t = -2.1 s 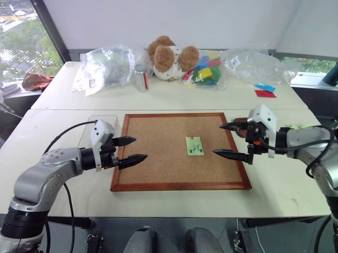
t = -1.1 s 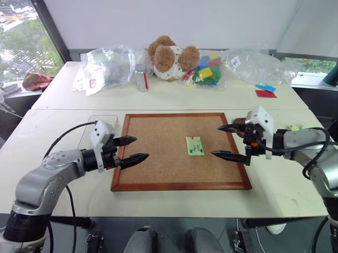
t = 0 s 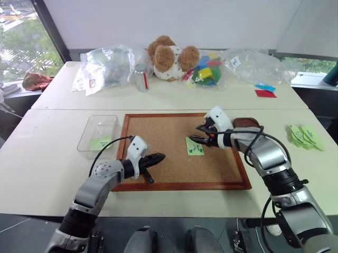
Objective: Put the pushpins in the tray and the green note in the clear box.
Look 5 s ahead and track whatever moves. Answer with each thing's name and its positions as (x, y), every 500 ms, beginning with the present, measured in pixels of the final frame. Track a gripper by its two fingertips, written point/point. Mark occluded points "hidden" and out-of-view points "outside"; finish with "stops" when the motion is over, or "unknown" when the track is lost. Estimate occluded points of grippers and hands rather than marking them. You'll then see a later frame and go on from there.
red pushpin: hidden hidden (191, 136) (219, 124) (245, 120) (241, 122) stops
green pushpin: (201, 150) (201, 150) (201, 150) (201, 150) (201, 150) (201, 150) (201, 150) (201, 150) (201, 150) (200, 148) (205, 138)
right gripper: (195, 128)/(189, 137) (192, 133)/(188, 138) (190, 134)/(189, 135) (219, 123)/(218, 124) (245, 119)/(243, 121) (240, 121)/(237, 126) (229, 128)/(224, 136) (213, 138)/(209, 146) (200, 148)/(197, 153) (199, 146)/(197, 150) (204, 137)/(204, 139)

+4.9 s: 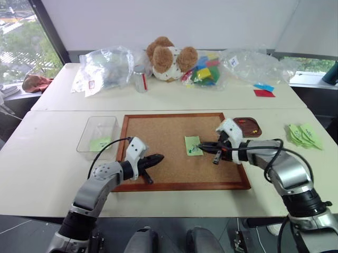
green pushpin: (199, 146) (231, 108) (245, 121) (245, 126) (245, 128) (245, 128) (245, 128) (245, 128) (245, 128) hidden hidden
green pushpin: (191, 151) (191, 151) (191, 151) (191, 151) (191, 151) (191, 151) (191, 151) (191, 151) (193, 141) (194, 135) (188, 136)
green paper note: (194, 146) (194, 146) (194, 146) (194, 146) (194, 146) (194, 146) (194, 146) (194, 146) (196, 136) (197, 128) (190, 129)
left gripper: (163, 155)/(164, 157) (164, 155)/(165, 157) (163, 155)/(164, 157) (163, 155)/(164, 157) (163, 155)/(164, 157) (163, 155)/(164, 157) (164, 155)/(165, 157) (163, 155)/(164, 157) (163, 155)/(164, 157) (157, 130)/(168, 137) (171, 126)/(175, 133)
right gripper: (198, 145)/(198, 147) (230, 106)/(230, 108) (245, 120)/(243, 122) (242, 124)/(240, 127) (239, 126)/(234, 133) (221, 133)/(215, 142) (202, 140)/(196, 151) (190, 148)/(187, 152) (191, 140)/(191, 142) (192, 133)/(191, 135) (186, 135)/(185, 136)

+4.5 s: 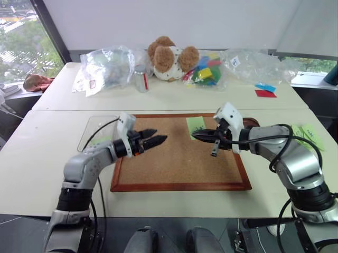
green pushpin: (194, 135) (188, 136) (182, 138) (178, 138) (179, 136) (200, 124) (237, 114) (244, 122) (242, 126) hidden hidden
green paper note: (197, 128) (190, 129) (183, 129) (180, 130) (178, 130) (174, 129) (166, 125) (159, 123) (156, 123) (145, 117) (116, 117)
left gripper: (157, 130)/(168, 137) (171, 126)/(175, 133) (186, 123)/(182, 130) (188, 124)/(186, 126) (186, 126)/(185, 128) (181, 125)/(181, 126) (173, 121)/(173, 122) (167, 118)/(167, 120) (164, 118)/(164, 119) (153, 112)/(152, 114) (123, 111)/(123, 112)
right gripper: (192, 133)/(191, 135) (186, 135)/(185, 136) (180, 136)/(179, 138) (177, 136)/(176, 138) (177, 134)/(176, 136) (199, 123)/(198, 124) (236, 113)/(235, 114) (244, 121)/(243, 122) (234, 121)/(232, 127) (217, 114)/(212, 130) (200, 117)/(195, 139)

